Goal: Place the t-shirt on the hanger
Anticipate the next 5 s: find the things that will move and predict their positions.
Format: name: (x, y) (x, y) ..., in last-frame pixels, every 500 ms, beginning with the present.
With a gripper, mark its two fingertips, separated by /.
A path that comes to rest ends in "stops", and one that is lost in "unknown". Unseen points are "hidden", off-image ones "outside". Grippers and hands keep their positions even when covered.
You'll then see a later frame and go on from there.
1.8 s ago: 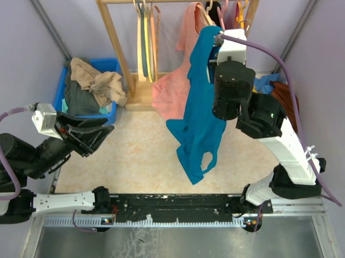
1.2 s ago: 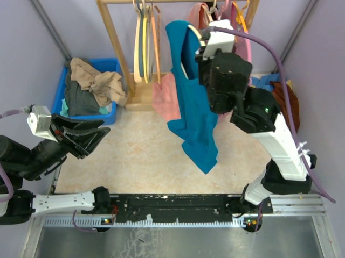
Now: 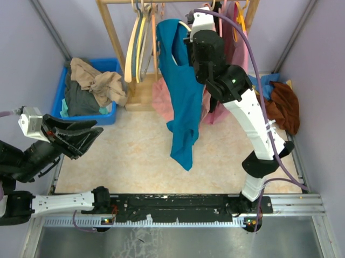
teal t-shirt: (183, 86) (182, 80) (180, 72) (179, 68) (182, 69) (185, 71) (188, 73) (188, 75) (185, 74) (186, 74) (189, 75)
cream shirt hanger: (183, 35) (182, 28) (181, 20) (180, 18) (182, 19) (184, 20) (186, 21) stops
salmon pink shirt: (186, 74) (188, 75) (192, 77) (193, 77) (194, 77) (195, 77) (197, 77) stops
robot's left gripper: (98, 121)/(104, 127) (100, 121)/(106, 127) (107, 123)/(113, 130) (112, 124)/(118, 130) (118, 124)/(124, 131) (125, 124)/(132, 130) (130, 124)/(137, 130) (127, 122)/(135, 127) (129, 122)/(137, 127) stops
robot's right gripper: (195, 46)/(197, 46) (195, 37)/(197, 37) (191, 30)/(193, 30) (191, 28)/(192, 27) (193, 29)/(195, 28) (200, 28)/(209, 26) (193, 26)/(209, 21) (196, 20)/(209, 17) (202, 32)/(216, 29) (205, 27)/(218, 22) (198, 36)/(210, 33)

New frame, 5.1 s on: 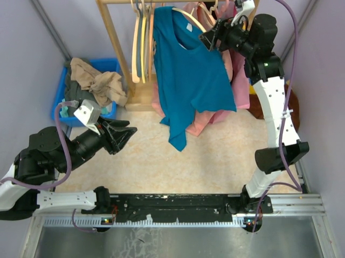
teal t-shirt: (189, 74) (188, 74) (188, 74) (190, 72) (192, 75) (198, 78) (203, 83) (198, 81) (193, 79) (194, 80) (194, 81)
cream shirt hanger: (187, 21) (185, 22) (185, 21) (189, 19) (191, 19) (198, 20) (206, 23) (201, 21) (196, 20) stops
robot's left gripper: (131, 122)/(138, 127) (131, 122)/(139, 127) (132, 122)/(140, 128) (131, 122)/(138, 128) (130, 122)/(137, 128) (130, 122)/(137, 128) (130, 122)/(137, 128) (134, 125)/(141, 130) (138, 129)/(144, 134) (149, 136)/(156, 141) (166, 140)/(174, 144)
robot's right gripper: (198, 36)/(210, 33) (198, 44)/(206, 42) (197, 47)/(199, 46) (202, 45)/(204, 44) (205, 48)/(207, 47) (215, 53)/(217, 52) (219, 57)/(221, 56) (206, 45)/(208, 44) (200, 42)/(202, 42) (194, 45)/(207, 44) (211, 58)/(234, 53)

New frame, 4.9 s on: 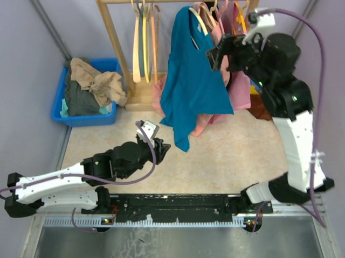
teal t-shirt: (194, 81) (194, 82) (194, 82) (194, 82) (194, 82) (194, 82) (194, 81) (191, 79) (189, 76) stops
robot's left gripper: (163, 140)/(170, 144) (175, 144)/(182, 148) (159, 127)/(166, 128) (164, 97)/(170, 98) (164, 90)/(169, 92) (159, 91)/(165, 93) (157, 89)/(165, 91) (167, 82)/(167, 82) (167, 57)/(167, 57) (162, 87)/(169, 88) (154, 72)/(165, 74)
robot's right gripper: (206, 52)/(229, 48) (220, 100)/(241, 94) (223, 128)/(242, 121) (217, 132)/(235, 126) (213, 133)/(231, 128) (209, 133)/(226, 128) (208, 134)/(225, 128) (207, 135)/(224, 129) (207, 133)/(224, 128) (207, 133)/(224, 128) (208, 136)/(224, 131)

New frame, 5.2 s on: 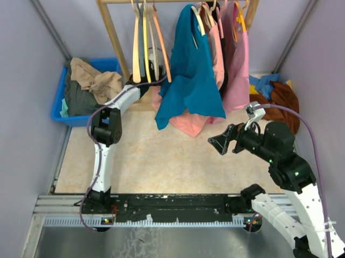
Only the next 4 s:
robot's left gripper: (154, 78)/(165, 79) (151, 93)/(162, 94) (167, 91)/(167, 91) (182, 75)/(182, 75) (195, 76)/(195, 76) (189, 89)/(194, 88) (175, 88)/(186, 87) (160, 103)/(174, 103) (148, 123)/(163, 125)
robot's right gripper: (209, 138)/(224, 132) (208, 139)/(223, 134) (206, 140)/(221, 134) (205, 138)/(220, 133) (206, 139)/(222, 133) (208, 141)/(223, 135) (209, 142)/(225, 136) (213, 143)/(230, 138) (218, 140)/(236, 136)

